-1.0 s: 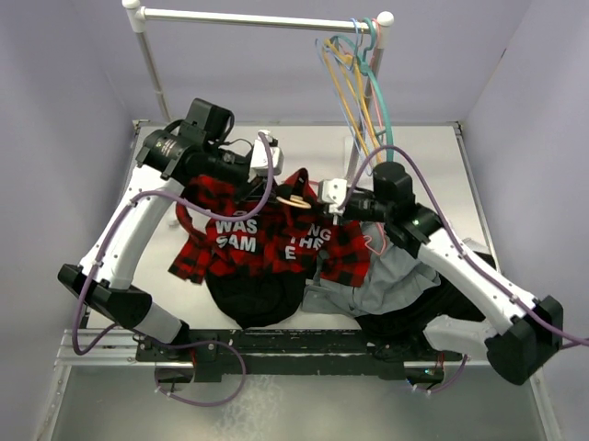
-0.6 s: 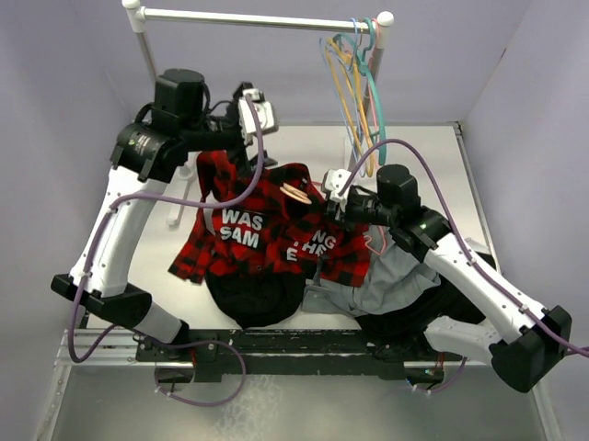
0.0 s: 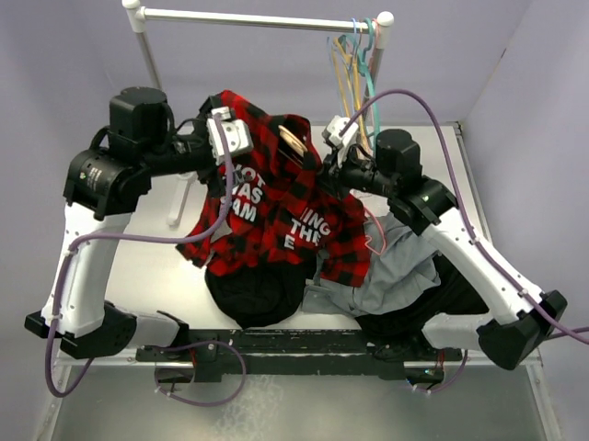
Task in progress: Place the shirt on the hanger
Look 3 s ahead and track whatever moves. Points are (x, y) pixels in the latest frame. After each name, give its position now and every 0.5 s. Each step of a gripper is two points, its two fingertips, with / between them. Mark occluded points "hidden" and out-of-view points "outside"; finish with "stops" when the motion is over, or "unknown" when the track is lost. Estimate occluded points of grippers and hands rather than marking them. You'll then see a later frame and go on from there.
red and black plaid shirt: (275, 198) (280, 160) (277, 157) (281, 150) (284, 150) (285, 157) (284, 161)
light wooden hanger: (287, 151) (270, 82) (263, 61) (279, 45) (287, 40) (287, 46) (286, 50)
robot's left gripper: (236, 128)/(250, 173) (151, 56)/(200, 94) outside/(61, 57) (28, 60)/(102, 63) (60, 69)/(127, 77) (89, 72)/(150, 85) (137, 86)/(186, 103)
robot's right gripper: (309, 176)/(311, 173) (288, 117)/(290, 115) (274, 98)/(276, 97) (281, 79)/(283, 78) (287, 74)/(289, 74) (284, 86)/(288, 87) (289, 99)/(321, 91)

